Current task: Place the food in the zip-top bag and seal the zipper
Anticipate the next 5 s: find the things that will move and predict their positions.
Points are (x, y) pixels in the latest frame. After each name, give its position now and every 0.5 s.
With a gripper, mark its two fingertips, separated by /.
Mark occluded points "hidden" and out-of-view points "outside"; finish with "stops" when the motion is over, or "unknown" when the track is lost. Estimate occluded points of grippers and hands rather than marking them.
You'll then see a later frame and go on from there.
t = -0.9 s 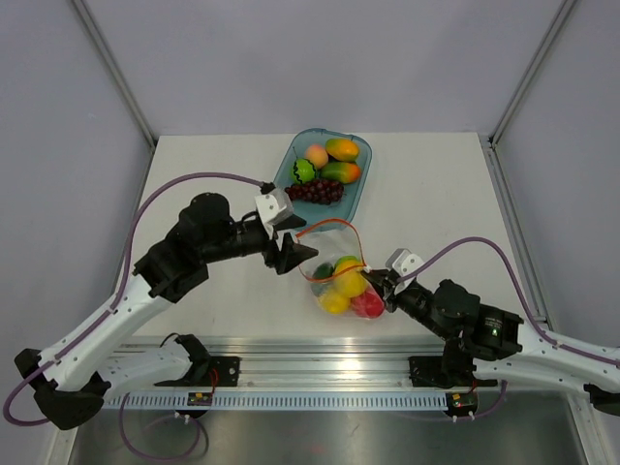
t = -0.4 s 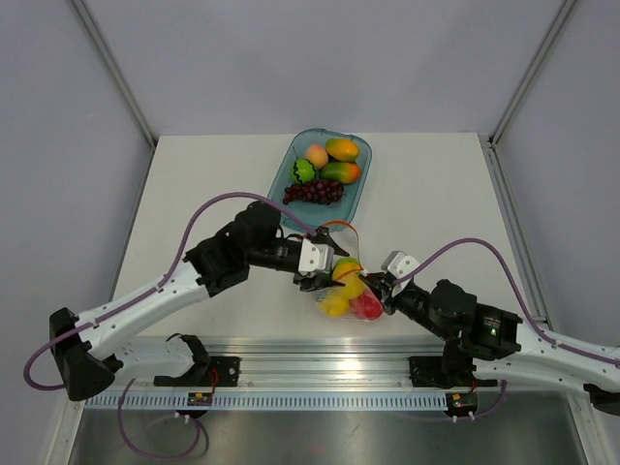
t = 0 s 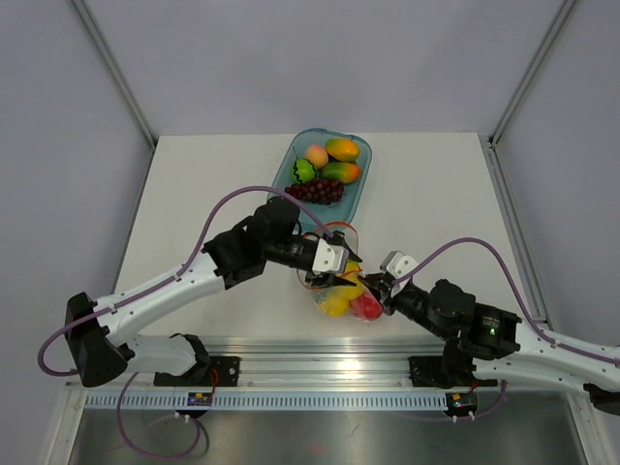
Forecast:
clear zip-top bag of toy fruit: (340, 274) (340, 276) (340, 277) (340, 277) (341, 281) (357, 297) (369, 283) (371, 277) (373, 277) (377, 265) (373, 242)
robot's left gripper: (362, 264)/(357, 285) (368, 272)/(363, 289) (367, 279)/(366, 283) (365, 282)/(365, 282) (363, 281)/(363, 282) (367, 274)/(367, 274) (341, 268)/(341, 268) (317, 264)/(317, 265) (308, 266)/(308, 266) (338, 237)/(338, 237) (376, 200)/(376, 200)
robot's right gripper: (359, 277)/(359, 277) (358, 277)/(358, 277) (360, 278)/(360, 278) (363, 280)/(368, 274) (360, 279)/(360, 279) (391, 262)/(391, 262) (406, 256)/(406, 256) (411, 254)/(411, 254) (414, 254)/(414, 254) (439, 238)/(439, 238) (402, 224)/(402, 224)

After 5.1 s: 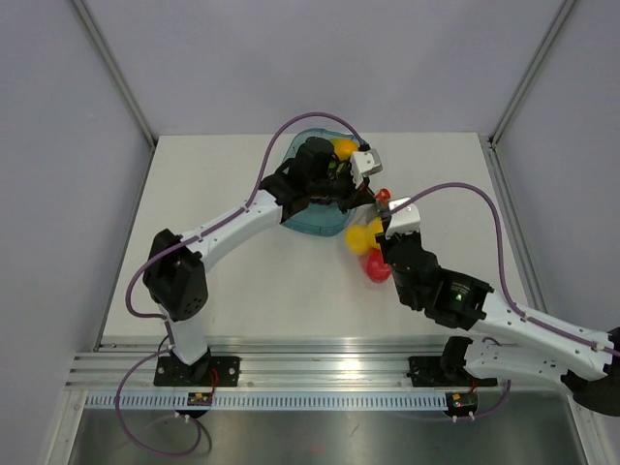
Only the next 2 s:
clear zip-top bag of toy fruit: (372, 237) (393, 204) (376, 234) stops
robot's left gripper: (375, 198)/(375, 198) (381, 176)/(381, 176) (343, 184)/(356, 216) (280, 188)/(311, 207) (244, 245)/(277, 253)
robot's right gripper: (393, 224)/(393, 224) (422, 200)/(423, 200) (410, 222)/(434, 221) (407, 229)/(442, 239) (419, 247)/(452, 263)

